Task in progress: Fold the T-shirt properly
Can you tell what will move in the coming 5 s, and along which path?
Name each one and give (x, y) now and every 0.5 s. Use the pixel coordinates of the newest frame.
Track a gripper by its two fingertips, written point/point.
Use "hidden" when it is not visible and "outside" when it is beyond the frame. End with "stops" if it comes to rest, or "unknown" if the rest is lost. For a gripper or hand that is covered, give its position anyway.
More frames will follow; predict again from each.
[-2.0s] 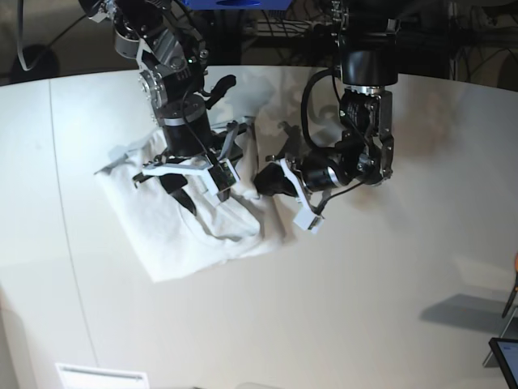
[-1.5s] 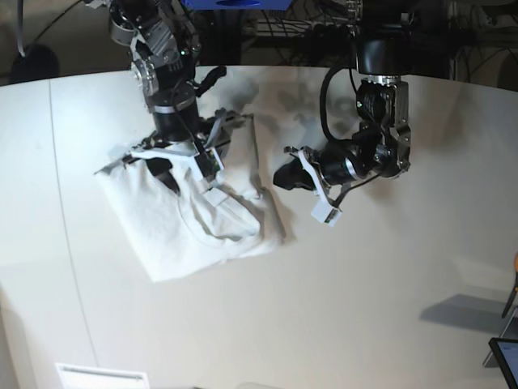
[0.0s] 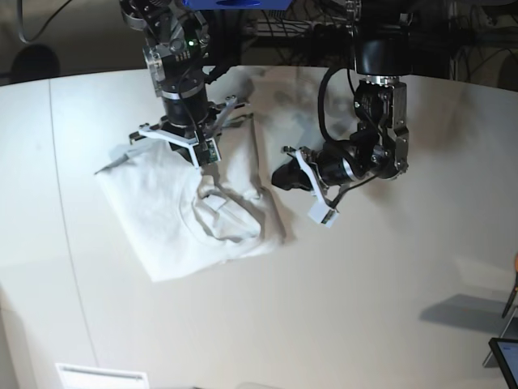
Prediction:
robot's left gripper: (275, 174)/(274, 174) (269, 173)/(268, 173) (267, 175)/(267, 174) (257, 172)/(257, 172) (257, 173)/(257, 173) (259, 173)/(259, 173) (268, 177)/(268, 177) (281, 192)/(281, 192) (169, 194)/(169, 194) (202, 177)/(202, 177) (205, 177)/(205, 177)
robot's right gripper: (205, 160)/(202, 161) (239, 163)/(236, 164) (250, 166)/(248, 167) (256, 167)/(253, 168) (259, 162)/(256, 163) (275, 148)/(264, 154) (279, 168)/(250, 180) (133, 223)/(131, 224) (94, 202)/(93, 202) (119, 191)/(118, 191) (136, 181)/(135, 181)

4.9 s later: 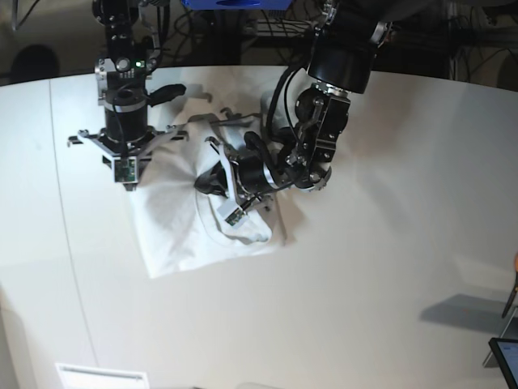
white T-shirt: (203, 196) (199, 199) (199, 204) (200, 204) (199, 204) (198, 204) (225, 206) (230, 206) (231, 206) (228, 209) (219, 217)
robot's left gripper: (204, 178)/(204, 177) (205, 179)/(205, 179) (211, 187)/(210, 186) (209, 186)/(209, 186) (209, 185)/(209, 185) (209, 185)/(209, 185) (265, 192)/(265, 192) (273, 123)/(273, 122) (256, 149)/(256, 149) (281, 165)/(281, 165) (309, 201)/(309, 201)
robot's right gripper: (137, 185)/(136, 185) (141, 169)/(141, 169) (105, 189)/(104, 189) (159, 201)/(159, 201) (153, 194)/(153, 194) (184, 160)/(184, 160) (128, 198)/(127, 198) (117, 185)/(116, 185) (118, 182)/(117, 182) (119, 174)/(118, 174) (119, 172)/(118, 173)

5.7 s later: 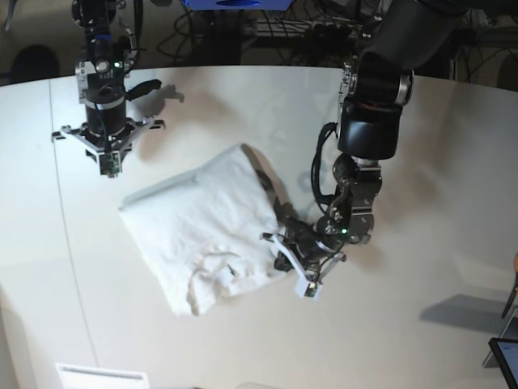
white T-shirt: (206, 229) (191, 235) (191, 235) (192, 235) (193, 235) (193, 235) (194, 235) (202, 236) stops
robot's left gripper: (272, 258)/(272, 258) (250, 279)/(250, 279) (251, 283)/(251, 283) (249, 280)/(249, 280) (261, 277)/(260, 277) (313, 253)/(313, 253) (311, 247)/(311, 247) (324, 248)/(324, 248) (331, 244)/(331, 244) (330, 214)/(330, 214) (236, 241)/(236, 240)
robot's right gripper: (118, 172)/(118, 173) (116, 183)/(116, 183) (91, 218)/(91, 218) (132, 194)/(131, 194) (162, 181)/(162, 181) (115, 179)/(115, 179) (108, 215)/(108, 215) (154, 203)/(154, 203) (144, 200)/(143, 201) (137, 201)/(136, 201) (187, 221)/(187, 221)

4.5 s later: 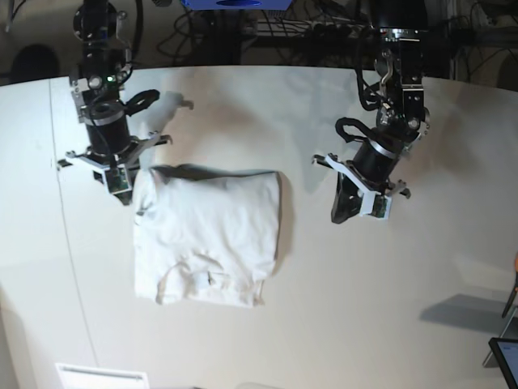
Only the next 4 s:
robot's left gripper: (330, 214)/(330, 214) (236, 241)/(236, 240) (246, 224)/(246, 224) (258, 252)/(258, 251) (325, 214)/(325, 214) (385, 151)/(385, 151) (399, 76)/(399, 76) outside (301, 3)/(301, 3)
robot's right gripper: (137, 201)/(136, 201) (187, 221)/(187, 221) (175, 197)/(175, 197) (169, 220)/(169, 221) (173, 191)/(172, 191) (148, 138)/(147, 138) (146, 61)/(145, 61) outside outside

